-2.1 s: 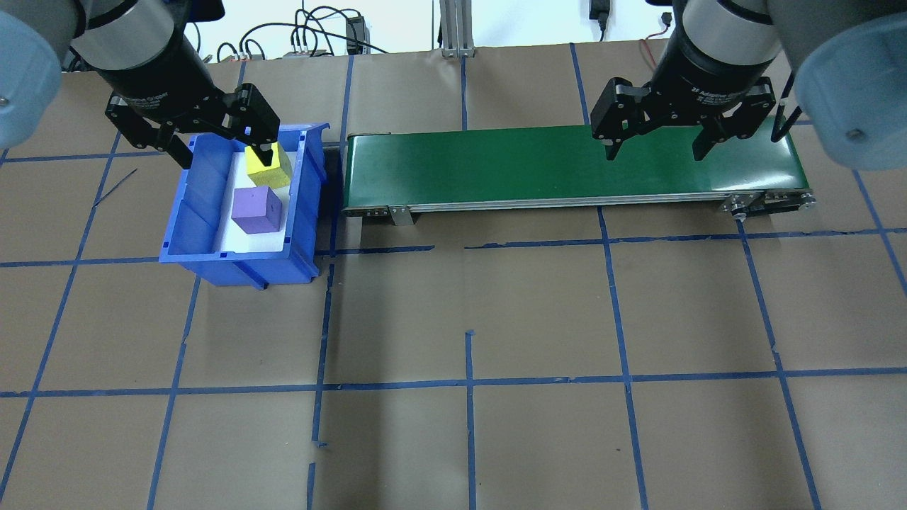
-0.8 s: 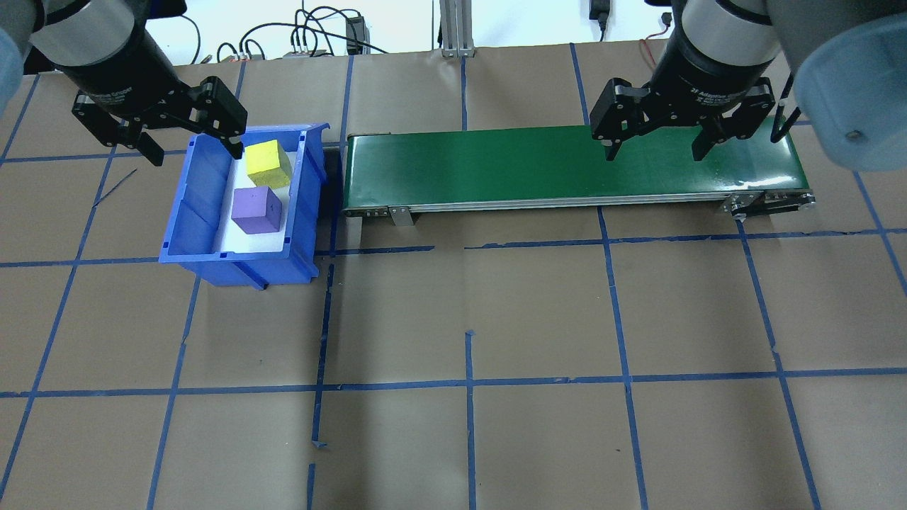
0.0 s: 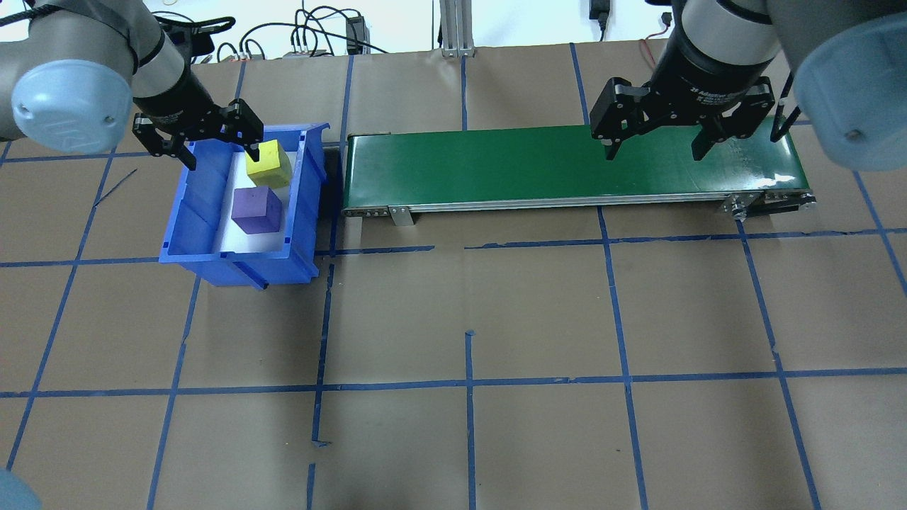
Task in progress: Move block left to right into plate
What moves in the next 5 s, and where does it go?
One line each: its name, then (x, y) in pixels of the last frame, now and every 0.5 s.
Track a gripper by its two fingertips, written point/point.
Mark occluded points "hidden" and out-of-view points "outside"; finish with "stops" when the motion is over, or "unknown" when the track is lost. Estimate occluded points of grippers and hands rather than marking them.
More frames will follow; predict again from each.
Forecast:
purple block: (256, 210) (256, 210) (256, 210) (255, 205) (248, 188) (244, 145) (295, 133) (353, 146) (386, 157) (405, 157) (424, 156)
robot's left gripper: (197, 165)/(255, 157) (208, 183)/(262, 174) (221, 210)/(273, 201) (249, 215)/(268, 212) (256, 203)/(268, 200) (236, 148)/(250, 145) (317, 128)/(330, 126) (356, 146)/(397, 136) (347, 149)/(397, 138) (299, 117)/(352, 107) (228, 119)/(280, 106)

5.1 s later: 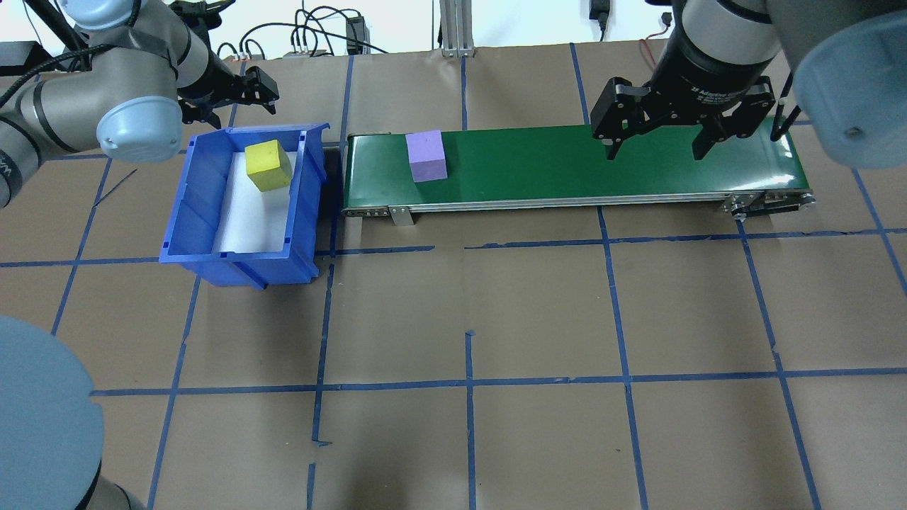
purple block: (427, 156) (445, 155) (463, 154) (482, 153) (500, 152) (518, 151) (538, 150) (555, 150) (572, 149) (591, 148) (609, 147)
yellow block: (268, 166) (268, 166) (268, 166) (262, 154) (267, 111) (308, 96) (365, 138) (373, 155) (393, 157) (411, 156) (429, 155)
robot's left gripper: (223, 122)/(273, 109) (233, 151)/(279, 137) (257, 169)/(281, 161) (265, 160)/(278, 155) (248, 93)/(262, 88) (322, 93)/(338, 87) (365, 136)/(381, 131) (350, 155)/(396, 141) (330, 136)/(379, 123) (270, 129)/(331, 114) (223, 151)/(293, 134)
robot's right gripper: (611, 153)/(692, 153) (612, 153)/(692, 154) (615, 148)/(696, 150) (619, 148)/(700, 149) (620, 152)/(697, 152) (648, 128)/(716, 133) (687, 117)/(744, 124) (714, 127)/(759, 133) (712, 131)/(753, 138) stops

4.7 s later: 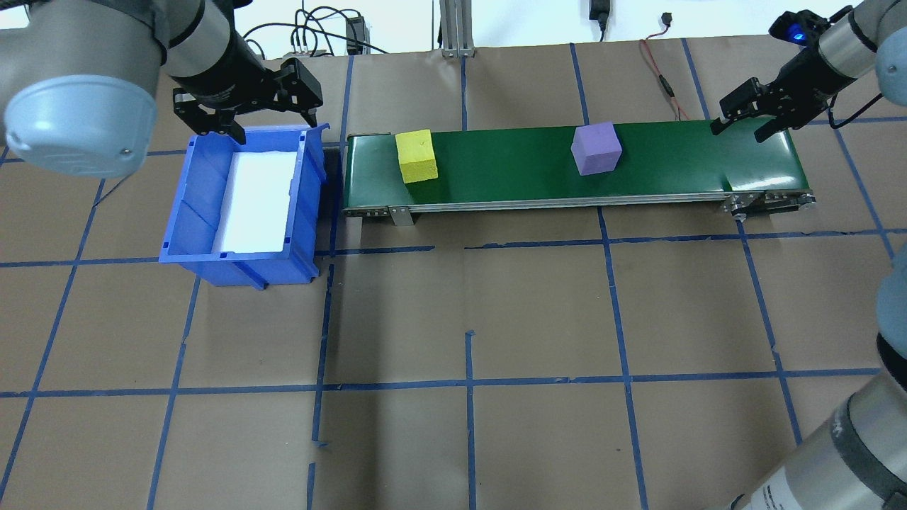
purple block: (597, 147) (615, 147) (632, 146) (650, 146) (668, 145) (688, 144) (705, 144) (721, 144) (745, 136) (861, 144) hidden
yellow block: (417, 156) (435, 155) (452, 154) (470, 153) (488, 153) (507, 152) (525, 152) (543, 150) (560, 150) (580, 149) (599, 148)
robot's left gripper: (247, 138)/(312, 122) (218, 154)/(289, 137) (206, 160)/(279, 143) (188, 161)/(263, 142) (171, 165)/(245, 143) (203, 175)/(276, 157) (213, 175)/(287, 159) stops
robot's right gripper: (713, 131)/(754, 138) (714, 131)/(755, 139) (713, 129)/(755, 138) (713, 129)/(755, 138) (710, 125)/(752, 134) (687, 124)/(730, 129) (684, 139)/(726, 142) (698, 153)/(721, 153) (731, 143)/(747, 143) (840, 148)/(859, 147) outside

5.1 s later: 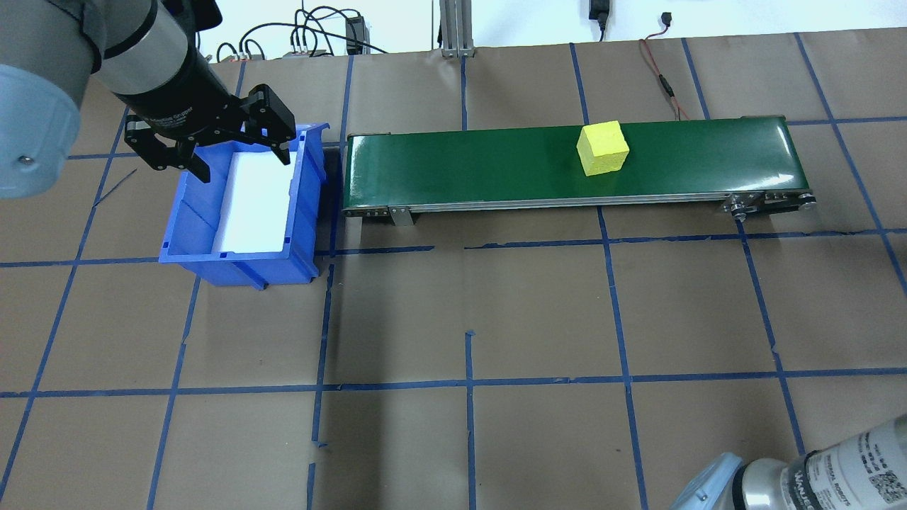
yellow block: (602, 147) (620, 147) (640, 146) (659, 145) (679, 144) (698, 143) (716, 143) (733, 144) (765, 141) (880, 163) hidden
robot's right gripper: outside outside outside outside (818, 146)/(869, 146) (730, 129)/(779, 128) (705, 133)/(750, 131) (709, 149)/(734, 147) (743, 150)/(765, 147) (861, 168)/(885, 164) outside

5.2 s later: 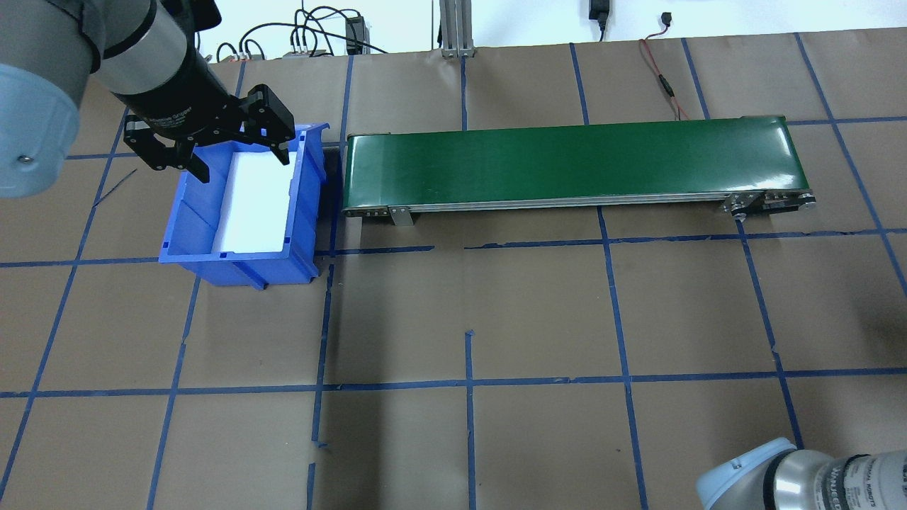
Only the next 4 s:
robot's left gripper: (210, 176)/(284, 159) (210, 176)/(284, 159) (210, 176)/(284, 159) (210, 176)/(284, 159) (210, 176)/(284, 160) (207, 176)/(281, 159) (199, 174)/(273, 158) (187, 174)/(262, 159) (177, 173)/(252, 157)
robot's right gripper: outside outside outside outside outside (786, 166)/(874, 173) (644, 160)/(727, 171) (623, 159)/(705, 168) (624, 161)/(706, 168)

